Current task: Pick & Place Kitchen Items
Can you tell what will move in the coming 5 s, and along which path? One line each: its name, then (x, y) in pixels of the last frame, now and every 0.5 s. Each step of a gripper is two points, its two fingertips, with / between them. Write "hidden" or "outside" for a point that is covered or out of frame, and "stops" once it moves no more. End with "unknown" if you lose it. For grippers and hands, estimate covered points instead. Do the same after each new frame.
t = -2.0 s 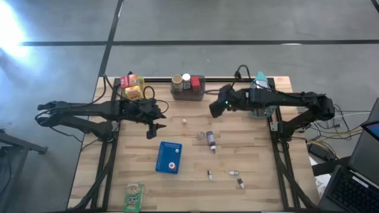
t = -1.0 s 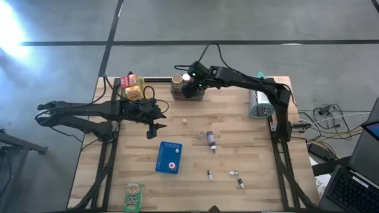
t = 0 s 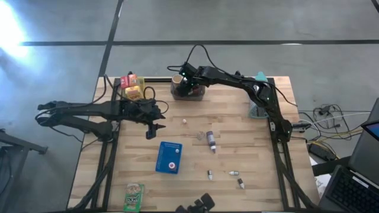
robot's left gripper: (165, 118)/(165, 126) (165, 118)/(165, 126) (163, 119)/(163, 127) (161, 121)/(161, 128) (158, 118)/(158, 126) (154, 123)/(153, 130) (161, 122)/(161, 128) (173, 120)/(173, 130) (180, 118)/(180, 127) (182, 116)/(183, 125) (183, 116)/(184, 124)
robot's right gripper: (185, 87)/(190, 83) (183, 87)/(191, 82) (187, 88)/(193, 81) (206, 110)/(209, 105) (224, 132)/(225, 131) (231, 139)/(231, 139) (230, 134)/(230, 134) (234, 130)/(234, 130) (238, 127)/(238, 127) stops

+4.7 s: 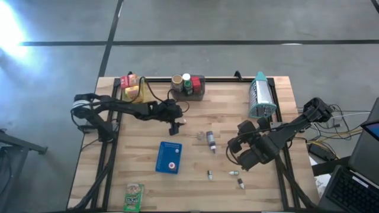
small white-capped dropper bottle: (184, 121) (184, 121) (184, 121) (184, 121) (176, 125) (169, 128) (171, 138) (173, 147) stops
robot's left gripper: (182, 115)/(184, 124) (184, 116)/(185, 124) (184, 116)/(185, 123) (184, 119)/(185, 122) (182, 118)/(182, 121) (169, 127)/(169, 129) (169, 142)/(168, 145) (173, 146)/(172, 149) stops

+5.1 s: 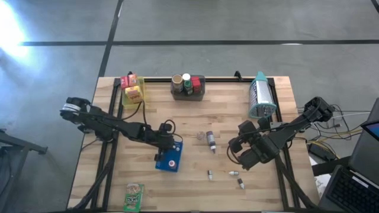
robot's left gripper: (175, 145)/(174, 148) (174, 143)/(173, 149) (166, 137)/(165, 144) (149, 131)/(149, 138) (144, 130)/(145, 137) (138, 134)/(138, 139) (133, 141)/(134, 145) (133, 139)/(133, 143) (135, 134)/(135, 138) (135, 129)/(136, 133) (138, 130)/(138, 134)
robot's right gripper: (239, 126)/(239, 126) (239, 127)/(239, 127) (238, 127)/(238, 127) (238, 128)/(238, 128) (229, 135)/(229, 135) (228, 136)/(228, 136) (227, 139)/(227, 138) (221, 152)/(225, 148) (216, 159)/(223, 154) (222, 170)/(227, 165) (237, 180)/(240, 172)

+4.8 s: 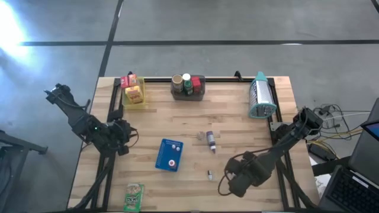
small dropper bottle with pale label: (234, 173) hidden hidden hidden hidden hidden hidden (175, 119) (168, 121) stops
robot's right gripper: (236, 179)/(239, 172) (236, 177)/(237, 170) (232, 180)/(233, 172) (234, 178)/(234, 172) (235, 178)/(235, 173) (229, 175)/(229, 172) (193, 141)/(194, 139) (172, 119)/(172, 117) (165, 121)/(165, 119) stops

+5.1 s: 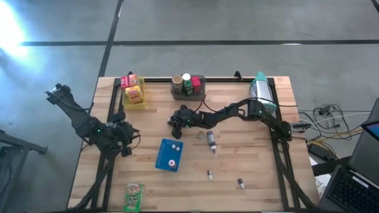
robot's left gripper: (139, 131)/(140, 135) (139, 131)/(140, 135) (139, 132)/(140, 136) (139, 131)/(140, 136) (142, 124)/(143, 129) (153, 117)/(154, 127) (164, 112)/(164, 122) (168, 116)/(168, 125) stops
robot's right gripper: (167, 122)/(168, 119) (165, 122)/(167, 117) (168, 115)/(170, 109) (191, 114)/(192, 110) (217, 125)/(217, 125) (233, 139)/(233, 139) (240, 143)/(240, 143) stops

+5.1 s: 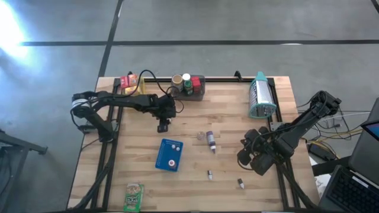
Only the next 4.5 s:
robot's left gripper: (170, 118)/(170, 123) (169, 119)/(169, 123) (169, 119)/(169, 123) (167, 123)/(166, 126) (166, 141)/(164, 145) (168, 143)/(166, 147) (169, 141)/(168, 145) (170, 145)/(168, 148) stops

